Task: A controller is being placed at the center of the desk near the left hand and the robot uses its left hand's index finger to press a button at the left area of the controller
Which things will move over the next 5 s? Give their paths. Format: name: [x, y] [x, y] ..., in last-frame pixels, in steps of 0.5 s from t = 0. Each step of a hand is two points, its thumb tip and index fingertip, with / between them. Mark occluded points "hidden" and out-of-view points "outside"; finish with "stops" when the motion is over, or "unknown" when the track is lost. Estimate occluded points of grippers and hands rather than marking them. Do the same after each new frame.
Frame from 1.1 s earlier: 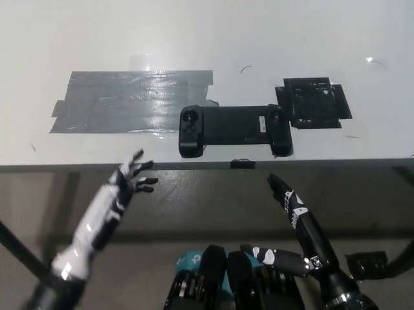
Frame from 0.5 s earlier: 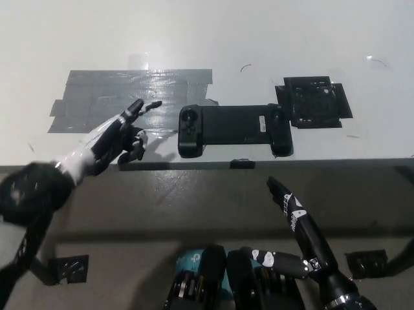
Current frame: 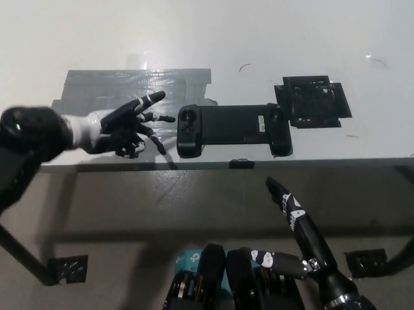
left robot hand: [164, 94]/[174, 120] [163, 86]/[167, 117] [175, 88]/[176, 124] [191, 86]/[191, 125] [192, 82]/[189, 119] [190, 81]/[186, 118] [195, 96]/[192, 130] [195, 94]/[192, 129] [193, 90]/[190, 126] [192, 93]/[189, 127] [191, 97]/[190, 129]
right robot hand: [240, 250]/[268, 178] [238, 251]/[265, 177] [238, 251]/[264, 175] [238, 249]/[263, 172] [237, 248]/[262, 171] stops

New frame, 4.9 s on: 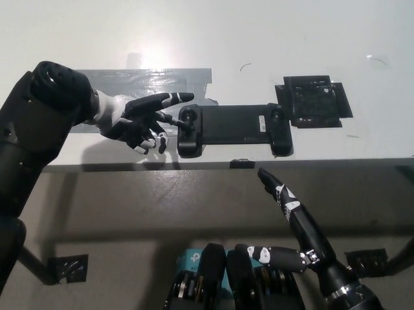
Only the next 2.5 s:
left robot hand: [193, 96]/[190, 129] [186, 98]/[190, 129] [184, 101]/[187, 130] [179, 92]/[190, 118] [182, 161]/[219, 165] [173, 232]/[204, 225]
right robot hand: [236, 247]/[260, 169] [235, 247]/[259, 170] [234, 250]/[258, 172] [234, 251]/[257, 173] [234, 255]/[257, 178] [234, 263]/[258, 187]

